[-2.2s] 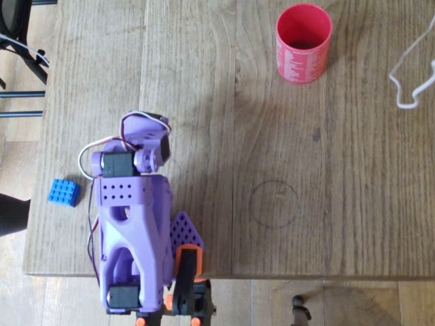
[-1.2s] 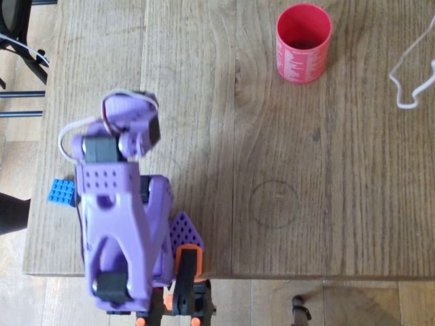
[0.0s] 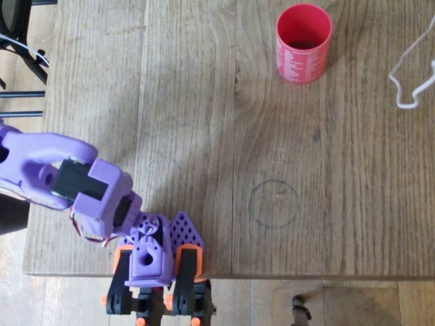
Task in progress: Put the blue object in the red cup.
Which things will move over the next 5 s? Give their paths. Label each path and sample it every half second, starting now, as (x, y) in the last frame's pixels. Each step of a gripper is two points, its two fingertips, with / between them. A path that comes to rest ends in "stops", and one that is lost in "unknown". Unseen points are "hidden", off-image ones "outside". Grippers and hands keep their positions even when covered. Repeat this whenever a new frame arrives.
blue toy brick: hidden hidden hidden (64, 192) hidden hidden hidden hidden hidden (322, 1) hidden
purple robot gripper: (46, 171)/(41, 179) (50, 169)/(34, 185) (63, 175)/(41, 192) (72, 178)/(50, 194) (72, 179)/(53, 195) (70, 179)/(54, 196) (68, 180)/(55, 198) outside outside (317, 9)/(305, 0) outside

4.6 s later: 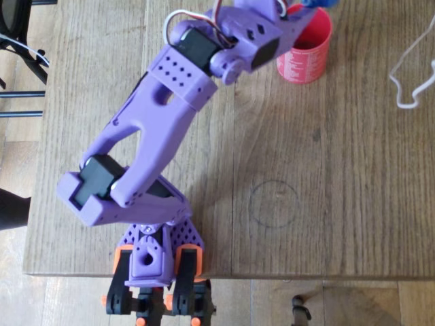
blue toy brick: (322, 1) hidden hidden (303, 1) (307, 37) (308, 46) stops
purple robot gripper: (317, 9)/(305, 0) outside outside (300, 10)/(292, 0) (305, 19)/(293, 0) (306, 20)/(294, 0) (306, 16)/(302, 6) outside (114, 5)/(105, 0) (139, 69)/(132, 66) (157, 116)/(150, 113)

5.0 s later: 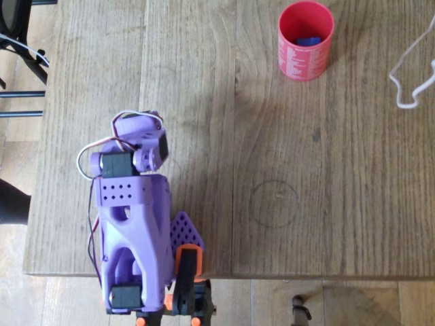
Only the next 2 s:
purple robot gripper: (157, 116)/(150, 113) (156, 129)/(150, 126) stops

